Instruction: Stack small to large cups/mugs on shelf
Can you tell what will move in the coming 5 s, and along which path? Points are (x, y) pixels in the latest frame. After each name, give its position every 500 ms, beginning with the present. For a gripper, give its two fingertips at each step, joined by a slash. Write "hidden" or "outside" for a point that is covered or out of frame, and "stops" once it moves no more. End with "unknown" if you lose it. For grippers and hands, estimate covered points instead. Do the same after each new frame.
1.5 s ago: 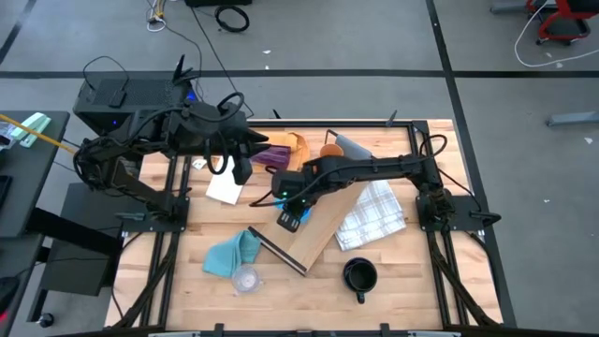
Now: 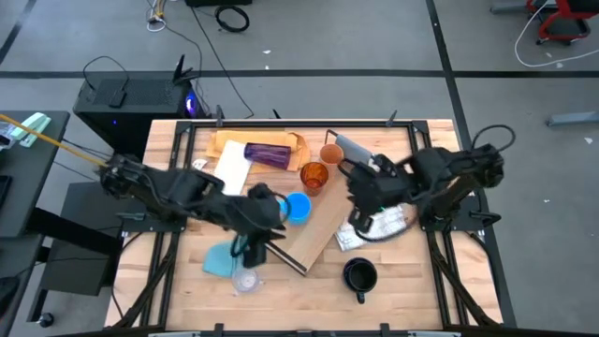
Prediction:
robot's left gripper: (284, 231)/(284, 239) (295, 266)/(294, 273) (277, 282)/(278, 291) (257, 278)/(257, 287) (261, 281)/(259, 292) (256, 277)/(254, 293) (265, 279)/(262, 293) (266, 279)/(264, 292) stops
robot's right gripper: (349, 199)/(352, 193) (377, 217)/(380, 211) (374, 222)/(378, 216) (373, 220)/(377, 214) (370, 219)/(374, 213) stops

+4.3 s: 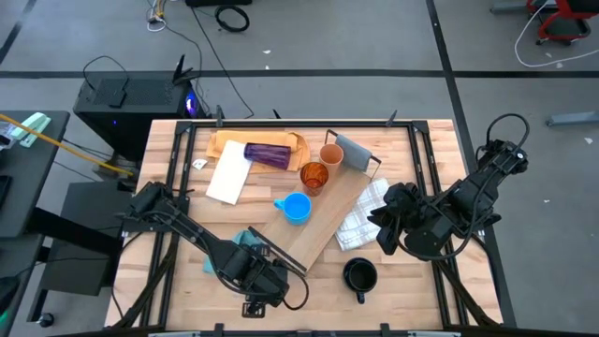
robot's left gripper: (264, 280)/(263, 293) (264, 279)/(263, 288) (263, 277)/(262, 286) (260, 279)/(259, 285) (260, 280)/(259, 284) (257, 280)/(256, 283) (258, 276)/(258, 279) (257, 274)/(256, 276) (258, 261)/(258, 264) (266, 244)/(266, 247) (272, 229)/(271, 231)

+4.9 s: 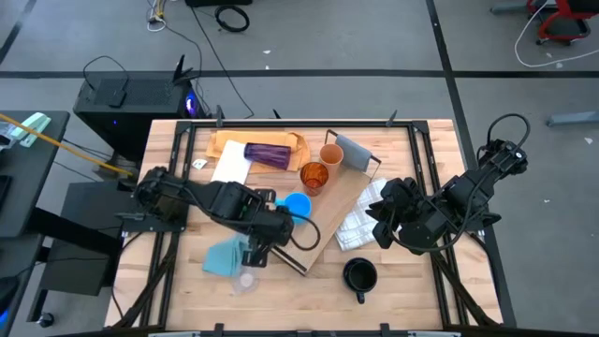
robot's left gripper: (271, 232)/(270, 235) (276, 217)/(275, 220) (285, 219)/(284, 222) (287, 224)/(287, 226) (287, 225)/(287, 226) (291, 228)/(290, 236) (291, 223)/(295, 237) (288, 226)/(294, 237) stops
robot's right gripper: (366, 212)/(370, 207) (366, 211)/(370, 206) (366, 211)/(370, 206) (366, 210)/(370, 206) (367, 212)/(371, 207) (367, 215)/(370, 210) (362, 220)/(366, 215) stops

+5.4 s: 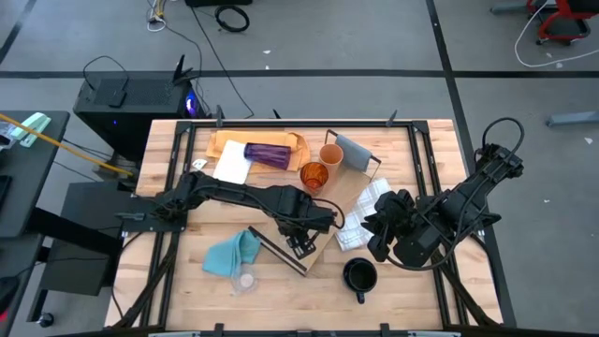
robot's left gripper: (289, 229)/(295, 239) (289, 231)/(295, 241) (291, 234)/(293, 238) (291, 236)/(292, 236) (288, 237)/(288, 237) (292, 234)/(292, 234) (288, 241)/(289, 244) (281, 241)/(282, 242) (281, 231)/(281, 232) stops

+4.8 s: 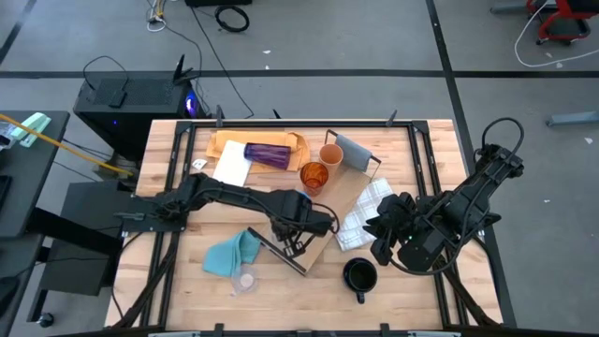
robot's left gripper: (281, 231)/(282, 231) (281, 227)/(281, 227) (293, 232)/(293, 232) (287, 184)/(287, 184) (330, 260)/(330, 260) (175, 227)/(175, 227) (310, 296)/(310, 296) (206, 188)/(206, 188) (194, 187)/(194, 187) (172, 144)/(172, 144) (269, 170)/(269, 170)

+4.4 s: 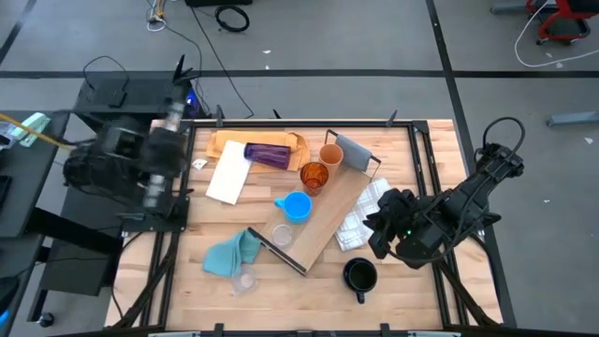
small clear plastic cup: (283, 235) (283, 235) (283, 235) (283, 235) (283, 235) (283, 235) (283, 235) (284, 236) (287, 236) (288, 244) (289, 251)
robot's left gripper: (161, 143)/(161, 143) (252, 164)/(252, 164) (281, 192)/(281, 192) (279, 217)/(279, 217) (279, 222)/(279, 222) (277, 227)/(277, 227) (280, 230)/(280, 230) (277, 230)/(277, 230) (263, 223)/(263, 223) (263, 218)/(263, 218) (267, 214)/(267, 214)

